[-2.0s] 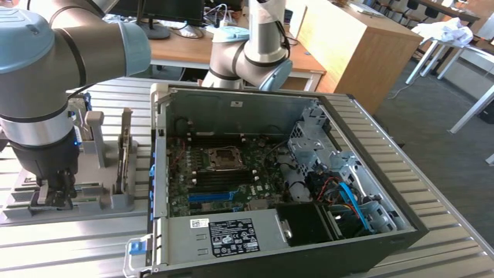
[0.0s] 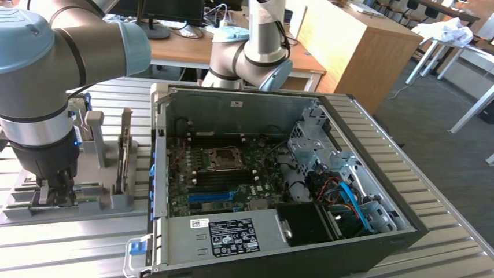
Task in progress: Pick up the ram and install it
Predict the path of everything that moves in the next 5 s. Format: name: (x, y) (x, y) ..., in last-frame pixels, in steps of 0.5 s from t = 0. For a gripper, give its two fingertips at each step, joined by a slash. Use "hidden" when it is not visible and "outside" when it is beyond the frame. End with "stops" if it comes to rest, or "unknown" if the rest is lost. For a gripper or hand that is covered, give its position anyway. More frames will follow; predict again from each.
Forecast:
green RAM stick: (52, 206) (52, 206) (52, 206) (51, 205) (51, 204) (50, 200) (48, 197) (47, 193) (46, 190) (45, 187) (43, 183)
gripper: (68, 203)/(68, 205) (68, 204)/(68, 204) (68, 204)/(68, 204) (68, 203)/(68, 204) (67, 201)/(67, 202) (66, 198)/(66, 199) (65, 195)/(64, 195) (63, 190)/(63, 191) (62, 187)/(61, 187) (60, 183)/(60, 184) (59, 179)/(59, 180)

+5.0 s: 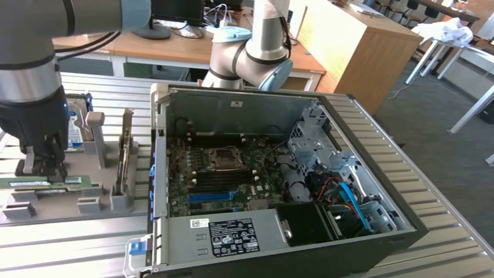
green RAM stick: (43, 183) (41, 177) (39, 172) (38, 167) (36, 162) (35, 158) (33, 153) (32, 148) (30, 144) (29, 139) (27, 135)
gripper: (59, 179)/(59, 180) (57, 174)/(57, 175) (55, 169)/(55, 170) (54, 164)/(53, 165) (52, 160)/(52, 161) (51, 156)/(51, 157) (50, 151)/(49, 152) (48, 146)/(48, 147) (47, 141)/(46, 142) (45, 136)/(45, 136) (43, 130)/(43, 131)

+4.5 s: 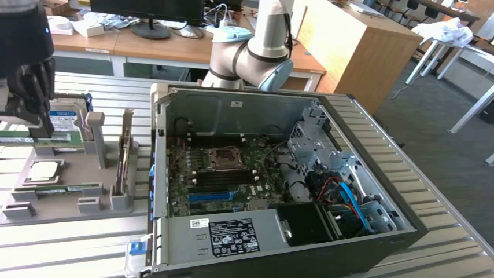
green RAM stick: (29, 139) (27, 135) (26, 130) (24, 126) (23, 122) (22, 120) (22, 118) (22, 118) (26, 118) (31, 118) (37, 118)
gripper: (45, 136)/(45, 136) (43, 130)/(43, 131) (42, 126)/(42, 127) (41, 122)/(40, 123) (40, 118)/(39, 119) (39, 115)/(38, 116) (38, 114)/(38, 115) (38, 114)/(38, 115) (43, 114)/(43, 115) (50, 114)/(50, 115) (57, 114)/(56, 115)

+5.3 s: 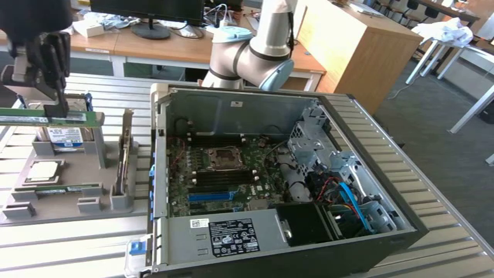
green RAM stick: (41, 118) (47, 118) (52, 118) (57, 118) (63, 118) (69, 118) (76, 119) (83, 119) (89, 119) (96, 119) (103, 119)
gripper: (60, 115)/(60, 115) (66, 115)/(66, 116) (72, 115)/(71, 116) (77, 115)/(77, 116) (83, 115)/(83, 116) (89, 115)/(89, 116) (95, 116)/(95, 116) (102, 116)/(102, 117) (108, 116)/(108, 117) (114, 116)/(114, 117) (121, 116)/(120, 117)

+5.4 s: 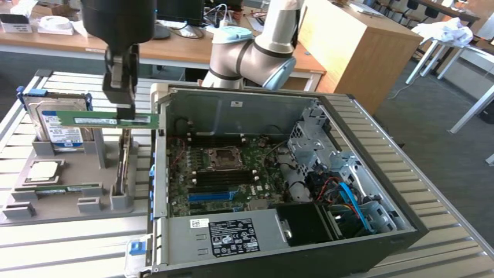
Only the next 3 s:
green RAM stick: (108, 120) (115, 120) (121, 120) (128, 120) (133, 120) (139, 121) (144, 121)
gripper: (126, 117)/(126, 117) (132, 117)/(132, 118) (138, 117)/(138, 118) (144, 117)/(144, 118) (150, 118)/(150, 118) (155, 118)/(155, 119) (161, 118)/(161, 119)

